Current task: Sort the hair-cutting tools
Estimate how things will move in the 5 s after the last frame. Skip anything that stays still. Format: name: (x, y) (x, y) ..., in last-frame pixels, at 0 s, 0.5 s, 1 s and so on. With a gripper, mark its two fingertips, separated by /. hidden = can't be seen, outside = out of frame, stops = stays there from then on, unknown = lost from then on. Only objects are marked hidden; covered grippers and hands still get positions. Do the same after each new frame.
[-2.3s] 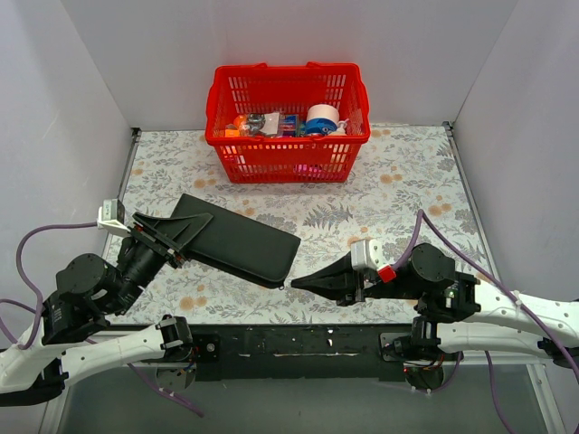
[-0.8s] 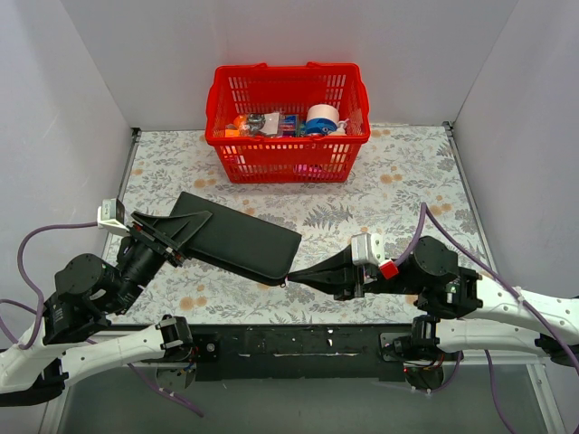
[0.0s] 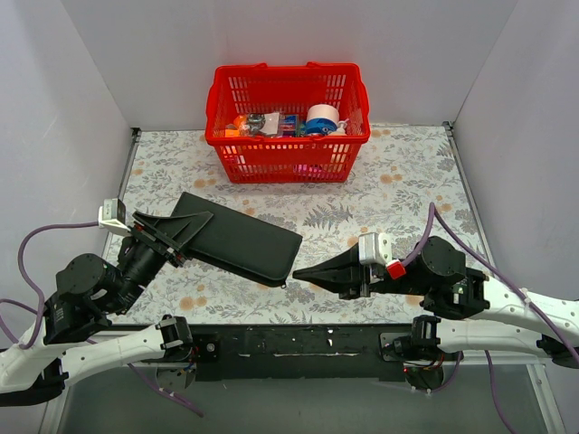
black zippered case: (234, 240) (236, 240) (240, 229) (238, 222) (227, 220) (242, 228) (265, 238) (282, 244) (290, 235) (282, 213) (269, 203)
robot's left gripper: (214, 218)/(212, 211) (217, 218)/(215, 211) (225, 214)/(222, 209) (221, 197)/(216, 195) (206, 190)/(197, 190) (233, 204)/(229, 205) (251, 210)/(250, 211) (272, 214)/(273, 215) (275, 205)/(275, 207) (268, 190)/(272, 190) (249, 184)/(253, 183)
robot's right gripper: (293, 273)/(293, 273) (289, 271)/(289, 271) (292, 253)/(292, 253) (287, 231)/(287, 231) (268, 244)/(269, 238) (288, 271)/(290, 258) (305, 279)/(306, 266) (323, 285)/(326, 272) (324, 290)/(327, 279) (313, 270)/(319, 260) (307, 244)/(316, 236)

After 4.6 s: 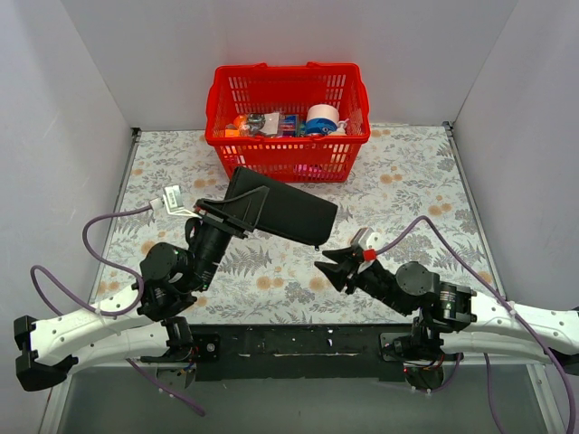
black zippered case: (279, 207) (265, 202) (260, 200) (263, 200) (270, 206) (281, 218) (293, 229) (295, 232) (306, 226) (309, 222) (299, 227)
robot's left gripper: (262, 187)/(266, 186) (245, 183)/(249, 182) (240, 182)/(243, 181) (245, 180)/(249, 180) (253, 178)/(259, 181) (277, 194)/(285, 198) (281, 212)/(290, 215) (282, 225)/(289, 227) (297, 218)/(306, 219) (306, 207)/(314, 206) (290, 221)/(296, 218)
robot's right gripper: (314, 262)/(321, 252) (302, 240)/(311, 231) (291, 236)/(299, 227) (297, 231)/(297, 231) (298, 242)/(298, 242) (309, 255)/(309, 255) (332, 244)/(332, 244) (342, 241)/(354, 230) (330, 274)/(351, 246) (325, 300)/(345, 273) (322, 295)/(345, 271)

